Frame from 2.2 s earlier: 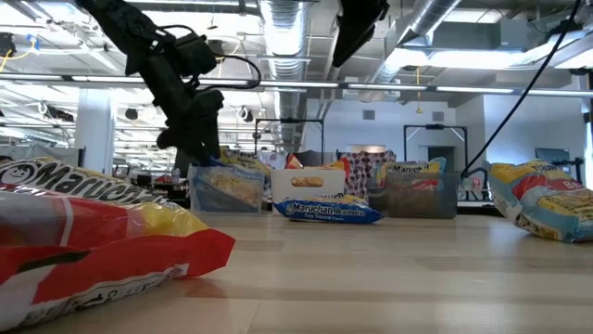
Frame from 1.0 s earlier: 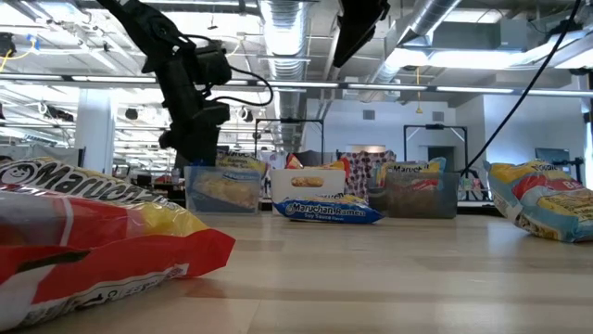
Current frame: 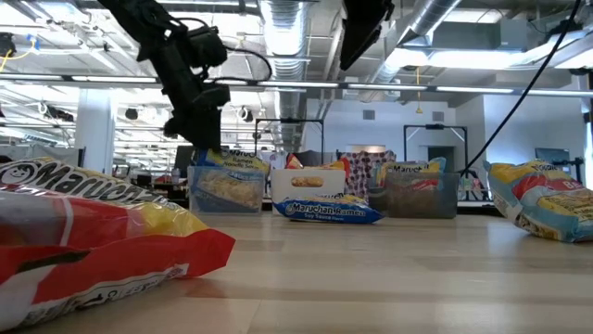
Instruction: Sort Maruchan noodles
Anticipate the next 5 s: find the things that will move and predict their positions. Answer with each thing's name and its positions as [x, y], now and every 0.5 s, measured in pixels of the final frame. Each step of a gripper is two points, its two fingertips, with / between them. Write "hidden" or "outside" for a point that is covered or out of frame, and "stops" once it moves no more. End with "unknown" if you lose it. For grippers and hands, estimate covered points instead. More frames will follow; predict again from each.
robot's left gripper: [212, 154]/[218, 151] [214, 122]/[219, 117] [216, 91]/[220, 81] [213, 78]/[216, 67] [212, 78]/[216, 68] [212, 78]/[215, 68] [212, 78]/[215, 68] [211, 83]/[215, 74] stops
robot's right gripper: [342, 61]/[342, 69] [396, 72]/[394, 78] [421, 50]/[416, 57] [461, 53]/[456, 59] [504, 66]/[500, 74] [535, 97]/[524, 101] [557, 123]/[534, 126] [530, 118]/[510, 120] [543, 139]/[512, 142] [541, 146]/[508, 151] [553, 153]/[516, 159]

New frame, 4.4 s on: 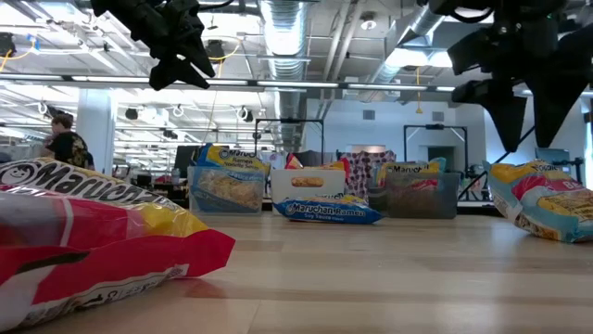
light blue ramen packet: [546, 200] [547, 202] [550, 203] [546, 195] [484, 151] [433, 126] [411, 134] [416, 159] [415, 174] stops
robot's right gripper: [543, 146]/[509, 151] [545, 145]/[509, 151] [567, 193]/[529, 192] [553, 188]/[551, 188] [499, 140]/[498, 139] [424, 108]/[424, 108] [408, 119]/[408, 119] [418, 147]/[418, 147] [412, 166]/[413, 165] [414, 166]/[414, 160] [412, 156]/[413, 146]

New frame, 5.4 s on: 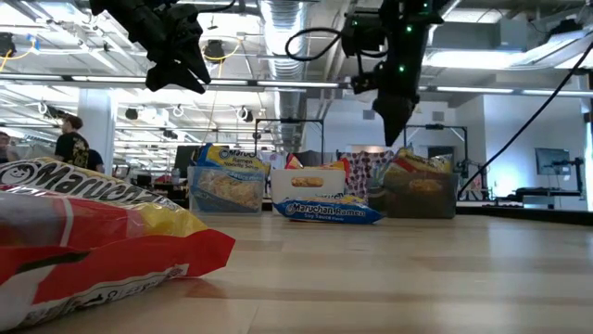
light blue ramen packet: [416, 174] [416, 175] [421, 179] [424, 182] stops
robot's left gripper: [204, 90]/[208, 82] [204, 90]/[209, 82] [204, 91]/[208, 83] [203, 92]/[208, 84] [203, 92]/[208, 84] [203, 92]/[208, 84] [203, 92]/[207, 85] [209, 87]/[215, 77] [216, 57]/[216, 37] [201, 29]/[192, 1] [188, 70]/[168, 39]
robot's right gripper: [388, 146]/[391, 141] [383, 160]/[389, 160] [381, 172]/[388, 171] [387, 182]/[394, 180] [381, 182]/[392, 183] [372, 174]/[381, 176] [365, 144]/[373, 147] [377, 112]/[384, 115] [387, 58]/[394, 66] [396, 47]/[403, 56] [394, 41]/[401, 51]

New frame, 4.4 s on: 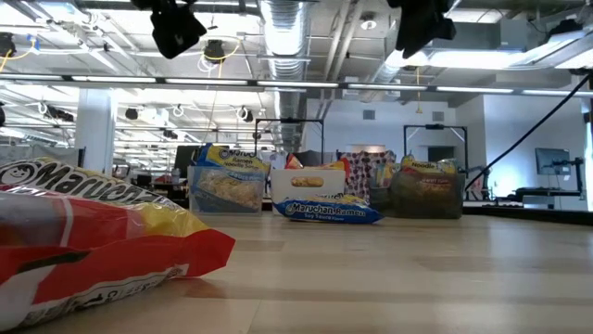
red and yellow ramen packet: [79, 239] [79, 239] [79, 239] [79, 239] [79, 239] [79, 239] [78, 240] [73, 244] [69, 249] stops
robot's left gripper: [204, 31]/[196, 3] [190, 58]/[172, 26] [196, 90]/[174, 53] [163, 77]/[133, 31] [163, 94]/[125, 57] [156, 152]/[113, 115] [158, 187]/[117, 158] [135, 193]/[85, 166] [99, 224]/[33, 198] [77, 225]/[8, 193] [61, 213]/outside

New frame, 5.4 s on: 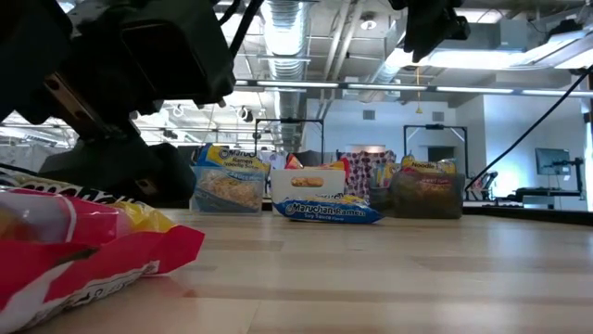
red and yellow ramen packet: [57, 250] [51, 241] [97, 223] [219, 145] [288, 122] [306, 119] [307, 138] [303, 159] [302, 172] [303, 175] [306, 177]
robot's left gripper: [10, 251]/outside [11, 222]/[6, 219] [133, 188]/[133, 188] [255, 123]/[255, 123] [284, 102]/[284, 102] [298, 92]/[298, 92] [299, 117]/[299, 117] [297, 137]/[297, 137] [295, 154]/[295, 154] [298, 153]/[298, 155] [294, 137]/[295, 144]
robot's right gripper: [405, 51]/[413, 62] [405, 51]/[413, 62] [405, 51]/[413, 62] [403, 51]/[411, 62] [398, 48]/[406, 60] [393, 46]/[401, 58] [393, 42]/[401, 55] [394, 37]/[402, 50] stops

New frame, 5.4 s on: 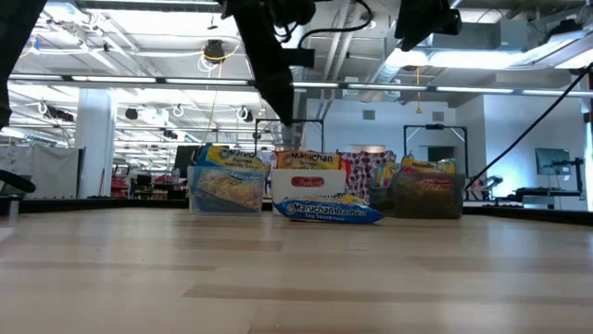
robot's left gripper: [287, 120]/[288, 124] [267, 74]/[268, 69] [218, 46]/[218, 36] [170, 24]/[166, 9] [154, 29]/[147, 12] stops
robot's right gripper: [395, 37]/[403, 50] [419, 44]/[424, 54] [438, 36]/[442, 48] [458, 25]/[462, 40] outside/[573, 2] outside outside outside outside outside outside

